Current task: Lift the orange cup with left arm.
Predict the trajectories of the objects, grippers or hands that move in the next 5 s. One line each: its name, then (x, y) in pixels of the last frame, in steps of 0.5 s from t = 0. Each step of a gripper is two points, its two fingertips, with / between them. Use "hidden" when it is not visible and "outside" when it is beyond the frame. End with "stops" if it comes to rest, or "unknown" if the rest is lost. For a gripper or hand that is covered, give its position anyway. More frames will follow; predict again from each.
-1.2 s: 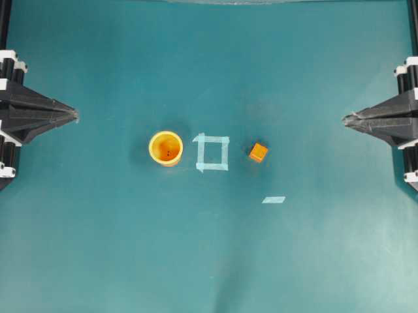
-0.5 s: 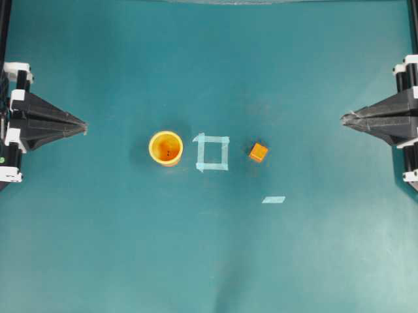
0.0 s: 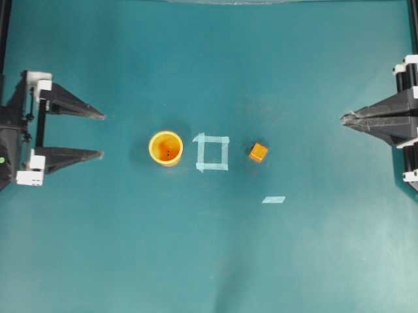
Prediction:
orange cup: (166, 149) (166, 149) (166, 149) (167, 148) (168, 147) (169, 146) (170, 145) (172, 143) (172, 139) (166, 136) (158, 128)
left gripper: (105, 117)/(103, 154) (127, 120)/(127, 157) (137, 125)/(141, 160) (148, 131)/(153, 164) (163, 133)/(168, 167) (172, 135)/(177, 168) (175, 135)/(180, 167) (177, 133)/(182, 165) (177, 129)/(182, 162) (173, 126)/(178, 159) (166, 118)/(172, 153)

